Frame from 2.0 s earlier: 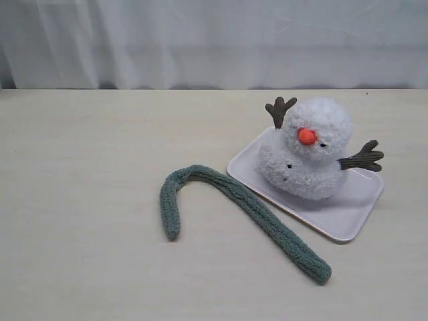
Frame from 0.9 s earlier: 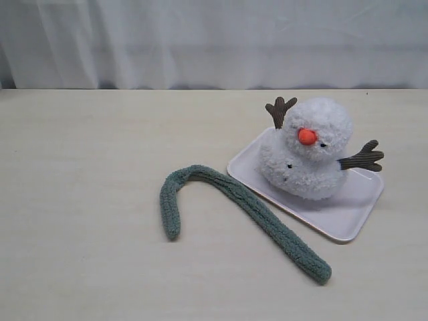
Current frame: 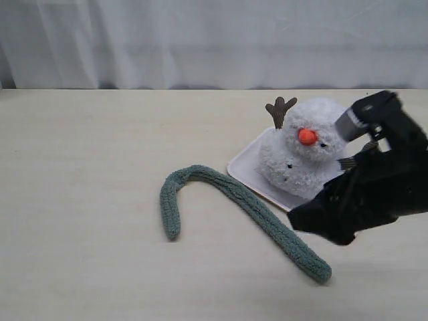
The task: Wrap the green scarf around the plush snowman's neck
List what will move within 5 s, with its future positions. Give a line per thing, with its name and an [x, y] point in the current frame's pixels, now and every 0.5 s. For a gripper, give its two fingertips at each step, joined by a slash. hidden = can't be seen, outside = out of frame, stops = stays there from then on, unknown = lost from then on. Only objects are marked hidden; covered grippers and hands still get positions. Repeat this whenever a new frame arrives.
green scarf: [241, 201] [241, 201] [239, 202] [236, 194] [252, 150] [328, 90] [299, 100] [219, 64] [271, 79] [310, 90] [311, 101]
robot's right gripper: [296, 210]/[331, 188] [288, 286]/[314, 249] [281, 268]/[299, 246] [275, 248]/[276, 245] [311, 90]/[314, 86] outside [284, 6]/[287, 3] outside [337, 19]/[340, 16] [409, 43]/[413, 41] [383, 109]/[386, 107]

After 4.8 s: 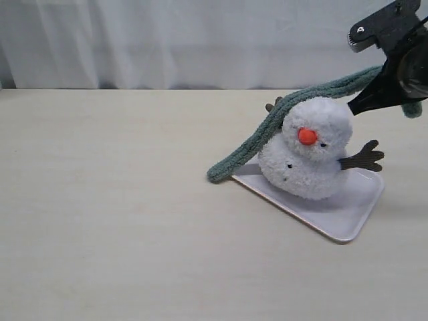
green scarf: [313, 97] [308, 107] [309, 114] [310, 121] [309, 125] [308, 127] [307, 128] [308, 129] [309, 130] [310, 132] [311, 135]
robot's right gripper: [397, 82]/[400, 80] [385, 126]/[388, 124] [372, 154]/[375, 153] [355, 187]/[358, 186] [335, 190]/[338, 189] [314, 208]/[340, 198] [328, 187]/[360, 174] [387, 102]/[416, 94] [347, 106]/[368, 105] [344, 130]/[354, 129] [346, 145]/[348, 144]

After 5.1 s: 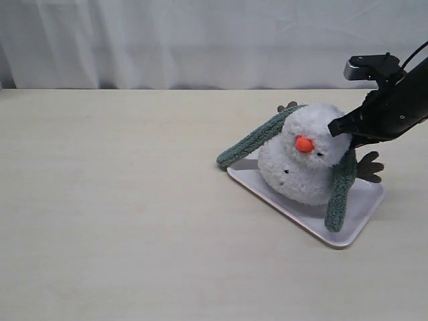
green scarf: [312, 135] [312, 135] [312, 134] [312, 134] [312, 134] [312, 134] [312, 134] [312, 134] [314, 127] [316, 124] [317, 130]
robot's right gripper: [346, 145]/[348, 144] [340, 72]/[365, 67] [251, 175]/[271, 158] [273, 92]/[297, 75] [237, 145]/[246, 112] [242, 165]/[237, 131] [250, 157]/[243, 126] [255, 153]/[251, 140] [256, 119]/[256, 117] [264, 128]/[264, 125] [273, 152]/[274, 150]

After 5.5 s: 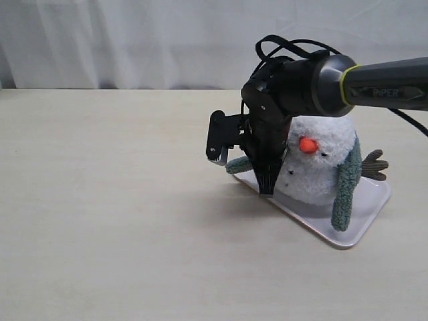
robot's right gripper: [264, 167]/[264, 165] [262, 160]/[264, 134] [262, 133]/[270, 100] [281, 84]/[289, 78] [290, 110]/[292, 110] [288, 130]/[290, 129] [264, 102]/[276, 96] [333, 134]/[370, 128] [321, 223]/[363, 220] [327, 214]/[361, 213] [334, 218]/[363, 218]

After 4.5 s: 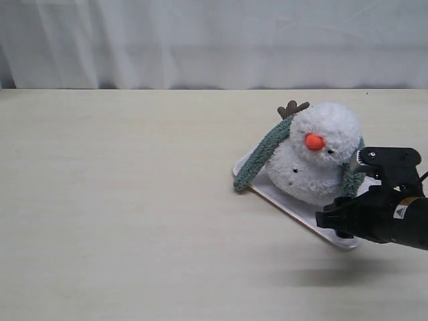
green scarf: [319, 141] [319, 141] [320, 141] [324, 138] [326, 135] [328, 132] [338, 114] [344, 110] [337, 117] [331, 124] [322, 127]
robot's right gripper: [325, 214]/[358, 213] [333, 217]/[365, 217] [352, 224]/[355, 224] [367, 214]/[370, 214] [378, 184]/[381, 184] [383, 171]/[386, 171] [425, 147]/outside outside outside [388, 194]/[391, 194] [350, 209]/[353, 209]

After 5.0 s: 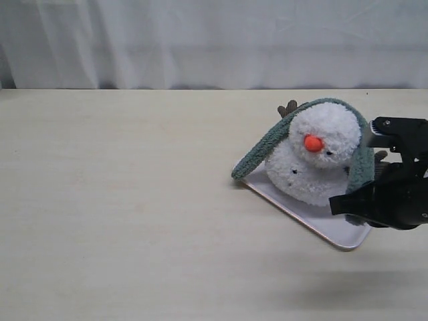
green scarf: [322, 127] [319, 131] [319, 131] [319, 131] [319, 131] [319, 132] [319, 133] [318, 140] stops
robot's right gripper: [350, 209]/[353, 209] [345, 233]/[348, 233] [330, 238]/[357, 235] [333, 204]/[370, 199] [400, 98]/[404, 98] [358, 105]/[360, 106] [351, 121]/[354, 121] [346, 136]/[348, 136] [363, 100]/[365, 100] [401, 68]/[403, 68] outside

